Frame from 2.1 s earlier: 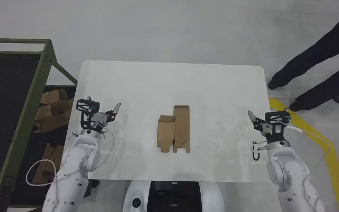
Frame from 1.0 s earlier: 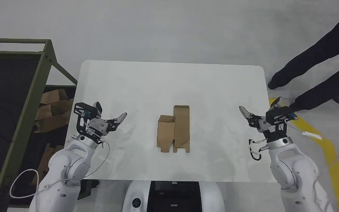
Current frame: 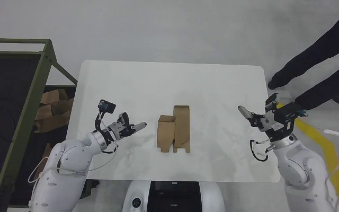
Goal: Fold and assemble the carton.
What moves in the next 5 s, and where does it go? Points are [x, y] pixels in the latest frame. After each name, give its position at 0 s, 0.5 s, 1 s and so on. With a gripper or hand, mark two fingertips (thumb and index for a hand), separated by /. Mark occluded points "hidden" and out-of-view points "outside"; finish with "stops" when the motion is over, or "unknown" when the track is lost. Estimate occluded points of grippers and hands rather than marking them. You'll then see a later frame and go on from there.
brown cardboard carton: [174, 130] [174, 130] [174, 130] [174, 130] [174, 130] [174, 130] [174, 130] [175, 130] [173, 121] [169, 115] [170, 104]
robot's left gripper: [128, 117]/[146, 125] [130, 119]/[148, 127] [142, 125]/[156, 127] [149, 126]/[162, 128] [156, 126]/[165, 126] [158, 126]/[167, 126] [161, 127]/[168, 127] [166, 126]/[166, 126] [162, 118]/[162, 118] [158, 112]/[158, 112] [158, 100]/[158, 100]
robot's right gripper: [237, 108]/[268, 94] [238, 107]/[268, 93] [239, 108]/[265, 93] [246, 107]/[271, 94] [251, 106]/[276, 95] [253, 106]/[278, 95] [254, 106]/[279, 95] [255, 106]/[279, 95] [255, 108]/[275, 94] [256, 109]/[273, 93] [258, 105]/[268, 92]

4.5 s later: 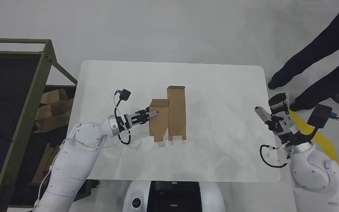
brown cardboard carton: [169, 115] [170, 104] [171, 96] [173, 95] [179, 95] [182, 96] [183, 95] [183, 97] [181, 104] [178, 106] [176, 112]
robot's left gripper: [158, 112]/[158, 112] [158, 100]/[158, 100] [156, 94]/[156, 94] [157, 93]/[157, 93] [164, 94]/[164, 94] [166, 94]/[166, 94] [167, 95]/[167, 95] [156, 89]/[153, 88] [152, 89]/[145, 89] [156, 87]/[149, 88] [161, 87]/[156, 90]
robot's right gripper: [256, 109]/[273, 93] [258, 105]/[268, 92] [253, 104]/[253, 88] [247, 104]/[247, 88] [212, 112]/[211, 97] [196, 111]/[197, 101] [193, 104]/[193, 104] [194, 107]/[194, 107] [193, 111]/[193, 111] [190, 114]/[190, 114] [188, 119]/[188, 119]

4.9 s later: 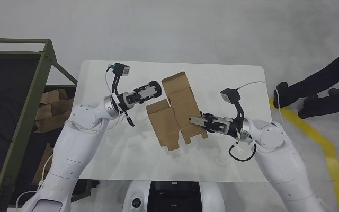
brown cardboard carton: [176, 112] [175, 113] [173, 113] [174, 113] [169, 100] [167, 89] [165, 80] [166, 72] [168, 71] stops
robot's left gripper: [160, 87]/[155, 90] [167, 87]/[165, 90] [171, 88]/[170, 90] [171, 89]/[171, 89] [163, 78]/[163, 78] [152, 68]/[152, 67] [150, 60]/[150, 60] [148, 52]/[148, 52] [151, 53]/[151, 53] stops
robot's right gripper: [189, 119]/[189, 119] [186, 120]/[186, 120] [186, 120]/[186, 119] [186, 120]/[186, 119] [200, 115]/[193, 106] [214, 112]/[206, 101] [213, 112]/[205, 101] [205, 119]/[193, 105] [202, 115]/[188, 103] [199, 109]/[187, 101] [195, 106]/[186, 101]

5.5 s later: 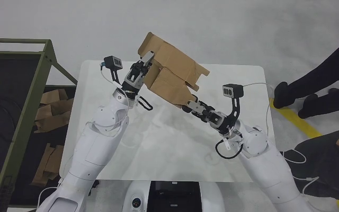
brown cardboard carton: [171, 70] [172, 69] [173, 69] [178, 70] [182, 71] [190, 77] [193, 86] [194, 91] [191, 93] [188, 96] [186, 98]
robot's left gripper: [153, 52]/[153, 52] [153, 52]/[152, 52] [153, 53]/[153, 53] [154, 59]/[154, 59] [155, 60]/[155, 60] [159, 68]/[147, 61] [147, 60]/[129, 53] [150, 66]/[127, 63] [154, 71]/[133, 69] [161, 81]/[134, 81] [166, 85]/[139, 85]
robot's right gripper: [189, 103]/[184, 100] [187, 98]/[186, 98] [192, 94]/[192, 94] [203, 90]/[203, 90] [208, 89]/[208, 89] [210, 90]/[209, 90] [209, 94]/[209, 94] [210, 101]/[210, 101] [209, 101]/[209, 100] [206, 105]/[206, 105] [205, 107]/[205, 107]

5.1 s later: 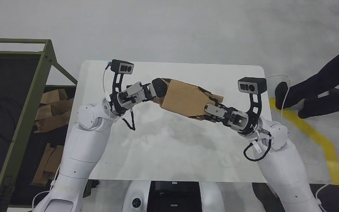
brown cardboard carton: [186, 99] [188, 102] [189, 106] [187, 112] [184, 115] [183, 114] [180, 113] [177, 112] [175, 109] stops
robot's left gripper: [166, 86]/[139, 86] [166, 95]/[137, 98] [169, 103]/[138, 105] [173, 112]/[142, 114] [175, 114]/[148, 117] [175, 112]/[166, 113] [174, 113]/[170, 114] [172, 114]/[172, 114] [172, 110]/[172, 110] [176, 109]/[176, 109] [178, 113]/[178, 113]
robot's right gripper: [205, 107]/[205, 107] [207, 106]/[206, 106] [205, 110]/[205, 110] [202, 115]/[202, 115] [199, 118]/[199, 118] [196, 117]/[196, 117] [194, 117]/[194, 117] [193, 117]/[193, 117] [206, 119]/[190, 114] [204, 121]/[190, 112] [195, 123]/[185, 111]

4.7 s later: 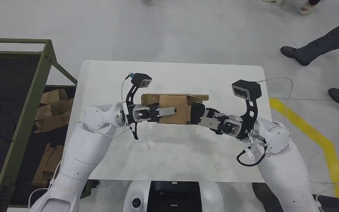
brown cardboard carton: [175, 108] [175, 109] [175, 110] [175, 110] [175, 105] [176, 102] [177, 99] [178, 99] [179, 103] [180, 105] [181, 108]
human hand: outside outside outside outside [325, 128]/[322, 134] [308, 96]/[306, 103] [291, 64]/[290, 71] [280, 45]/[280, 52] outside outside outside
robot's left gripper: [177, 110]/[177, 110] [179, 114]/[179, 114] [179, 115]/[179, 115] [178, 113]/[178, 113] [173, 106]/[173, 106] [170, 103]/[170, 103] [172, 100]/[172, 100] [173, 97]/[173, 97] [177, 103]/[177, 102] [177, 104]/[177, 104] [179, 108]/[179, 107]
robot's right gripper: [201, 122]/[189, 111] [190, 125]/[182, 113] [182, 126]/[176, 114] [185, 124]/[179, 111] [217, 133]/[204, 101] [232, 139]/[215, 94] [212, 145]/[218, 94] [207, 140]/[218, 94] [202, 126]/[226, 86] [194, 125]/[222, 85] [192, 120]/[221, 82]

